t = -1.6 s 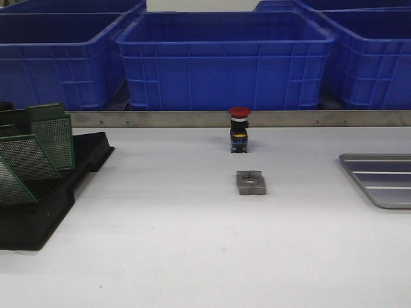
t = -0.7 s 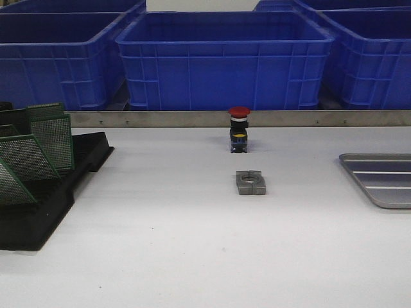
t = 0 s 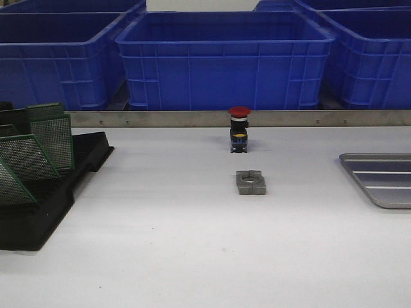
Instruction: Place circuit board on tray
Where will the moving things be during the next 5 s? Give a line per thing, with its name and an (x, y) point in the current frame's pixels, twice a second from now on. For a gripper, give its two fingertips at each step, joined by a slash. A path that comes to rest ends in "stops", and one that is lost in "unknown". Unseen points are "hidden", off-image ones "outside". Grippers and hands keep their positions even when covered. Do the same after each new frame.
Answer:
green perforated circuit board: hidden hidden hidden hidden hidden hidden hidden (51, 82) (163, 152) (182, 162) (182, 163)
robot's left gripper: outside outside outside outside outside outside outside (48, 56)/(48, 57) (173, 131)/(173, 132) (182, 134)/(182, 135) (182, 135)/(182, 135)

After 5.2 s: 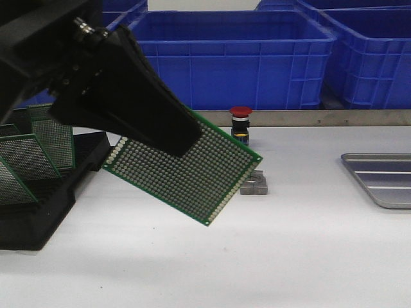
green perforated circuit board: (182, 163) (187, 158) (189, 156) (189, 151) (228, 136) (311, 112) (374, 129) (396, 167) (394, 178) stops
robot's left gripper: (183, 135)/(183, 136) (189, 127)/(190, 128) (192, 125)/(192, 125) (191, 127)/(191, 128) (183, 100)/(195, 121) (150, 32)/(164, 41) (150, 32)/(164, 41) (150, 32)/(164, 41) (149, 30)/(163, 39) (71, 33)/(66, 62) outside
robot's right gripper: outside (325, 123)/(337, 106) (236, 141)/(250, 125) (234, 152)/(236, 149) (239, 146)/(239, 145) (330, 114)/(330, 114) outside (407, 153)/outside (404, 119)/outside outside outside

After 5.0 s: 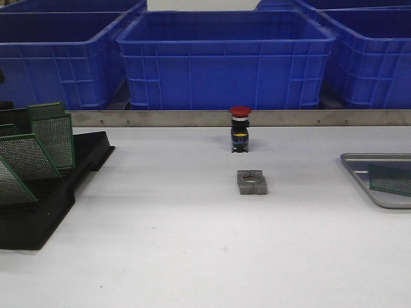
green perforated circuit board: (3, 182) (3, 182) (3, 182) (2, 169) (115, 102) (163, 87) (195, 85) (195, 86) (231, 95) (320, 133) (389, 149)
robot's left gripper: outside (2, 151)/outside outside outside (120, 57)/(120, 57) (191, 48)/(191, 48) (201, 36)/(201, 36) (201, 35)/(201, 36) (180, 20)/(189, 28) (167, 18)/(176, 26) (168, 20)/(176, 28)
robot's right gripper: outside outside outside outside (356, 7)/(378, 1) (269, 29)/(284, 16) (229, 102)/(248, 95) (229, 104)/(229, 103) (244, 108)/(245, 108) (344, 147)/(345, 147) (410, 156)/(410, 156)

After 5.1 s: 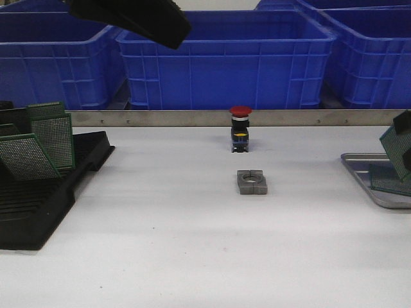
green perforated circuit board: (402, 150) (389, 180) stops
robot's left gripper: (168, 20)/(176, 28) (168, 20)/(176, 28) (158, 26)/(166, 31) outside outside outside outside stops
robot's right gripper: outside (400, 160)/outside outside outside outside outside outside stops

